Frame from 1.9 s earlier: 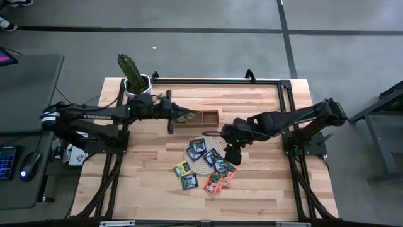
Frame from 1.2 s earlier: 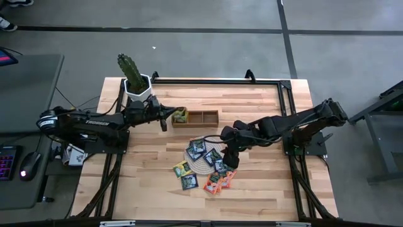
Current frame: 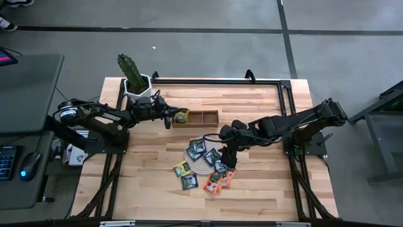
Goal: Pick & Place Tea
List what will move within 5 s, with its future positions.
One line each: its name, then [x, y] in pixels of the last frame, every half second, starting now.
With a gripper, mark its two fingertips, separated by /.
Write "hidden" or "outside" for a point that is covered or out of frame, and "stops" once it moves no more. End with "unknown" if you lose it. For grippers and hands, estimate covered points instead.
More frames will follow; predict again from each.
robot's left gripper: [181, 109]/[181, 109] [180, 109]/[181, 111] [182, 110]/[182, 115] [179, 141]/[178, 143] [172, 159]/[171, 161] [170, 160]/[169, 163] [170, 160]/[169, 162] [170, 160]/[169, 163] [170, 161]/[169, 163] [166, 168]/[165, 170] [172, 166]/[171, 172]
robot's right gripper: [219, 151]/[222, 143] [219, 151]/[222, 143] [217, 149]/[220, 141] [200, 168]/[201, 166] [184, 174]/[184, 174] [181, 175]/[181, 175] [181, 174]/[181, 174] [180, 172]/[180, 172] [183, 176]/[183, 176] [185, 181]/[185, 181] [185, 179]/[185, 179]

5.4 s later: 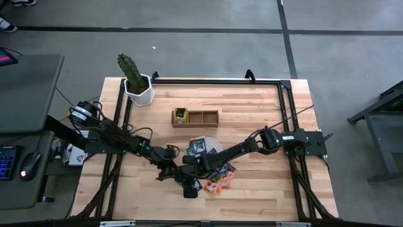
robot's left gripper: [177, 170]/[178, 176] [181, 173]/[182, 180] [181, 175]/[182, 181] [181, 178]/[181, 184] [180, 181]/[180, 184] [180, 181]/[180, 181] [181, 177]/[181, 182] [181, 176]/[180, 183] [181, 174]/[181, 181] [181, 174]/[180, 181] [181, 177]/[180, 184]
robot's right gripper: [185, 181]/[185, 181] [185, 181]/[185, 181] [184, 183]/[184, 183] [182, 183]/[182, 183] [181, 183]/[181, 183] [181, 183]/[181, 183] [182, 185]/[182, 185] [183, 188]/[183, 188] [185, 193]/[185, 193] [184, 193]/[184, 193] [184, 185]/[184, 185]

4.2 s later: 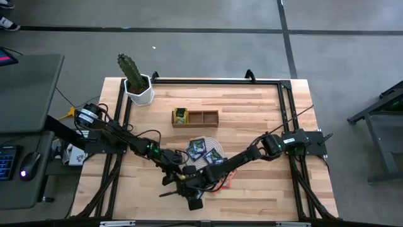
yellow-green tea packet: [181, 178] [180, 180] [179, 182] [178, 183] [178, 183] [178, 182] [178, 181] [179, 180] [181, 174] [185, 152] [182, 141]
robot's left gripper: [182, 174]/[181, 181] [181, 177]/[180, 184] [180, 175]/[180, 183] [178, 175]/[178, 182] [176, 179]/[176, 185] [174, 181]/[174, 187] [176, 180]/[176, 184] [176, 181]/[176, 181] [179, 176]/[179, 176] [185, 153]/[185, 153] [180, 142]/[180, 142]
robot's right gripper: [185, 193]/[185, 193] [182, 190]/[182, 190] [185, 184]/[185, 184] [186, 187]/[186, 187] [183, 182]/[183, 182] [182, 176]/[182, 176] [181, 177]/[181, 177] [182, 178]/[182, 178] [190, 176]/[190, 176] [191, 173]/[191, 173] [189, 157]/[189, 157]

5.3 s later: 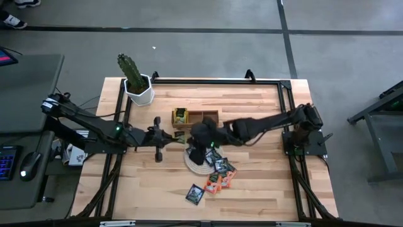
yellow-green tea packet: [180, 137] [176, 132] [173, 131] [172, 130] [171, 129] [171, 129] [172, 129] [173, 132] [174, 134] stops
robot's left gripper: [179, 139]/[179, 139] [177, 135]/[177, 135] [173, 133]/[173, 133] [173, 133]/[173, 133] [172, 131]/[172, 131] [172, 131]/[172, 132] [172, 127]/[173, 135] [170, 122]/[170, 135] [170, 125]/[170, 133] [170, 128]/[170, 129] [170, 131]/[170, 131]
robot's right gripper: [188, 143]/[188, 142] [183, 138]/[185, 132] [179, 137]/[181, 130] [178, 137]/[180, 130] [177, 136]/[178, 132] [177, 135]/[177, 134] [178, 134]/[178, 134] [180, 137]/[180, 137] [180, 138]/[180, 138] stops

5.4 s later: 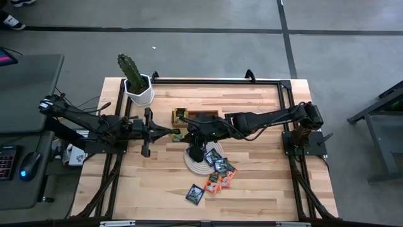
yellow-green tea packet: [176, 135] [176, 134] [176, 134] [176, 133] [178, 125] [181, 117] [182, 112] [180, 115] stops
robot's left gripper: [171, 130]/[170, 132] [171, 126]/[171, 134] [172, 129]/[172, 131] [172, 130]/[172, 130] [172, 127]/[172, 127] [179, 111]/[179, 111] [183, 108]/[183, 108] [178, 111]/[178, 111] [178, 113]/[178, 113] stops
robot's right gripper: [182, 140]/[182, 140] [181, 139]/[181, 139] [180, 139]/[180, 139] [180, 140]/[181, 138] [200, 135]/[201, 132] [209, 144]/[210, 141] stops

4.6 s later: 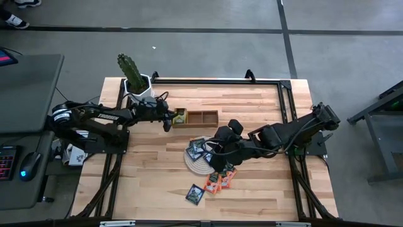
robot's left gripper: [178, 114]/[178, 114] [179, 111]/[181, 116] [180, 106]/[181, 111] [174, 111]/[174, 111] [175, 134]/[175, 134] [183, 137]/[183, 137] [195, 143]/[195, 143] [191, 152]/[191, 152] [190, 152]/[190, 152] stops
robot's right gripper: [208, 143]/[210, 140] [210, 143]/[212, 140] [216, 151]/[217, 147] [211, 165]/[211, 162] [206, 140]/[207, 138] [205, 138]/[208, 136] [205, 140]/[209, 138] [203, 141]/[207, 139] [200, 142]/[204, 140] stops

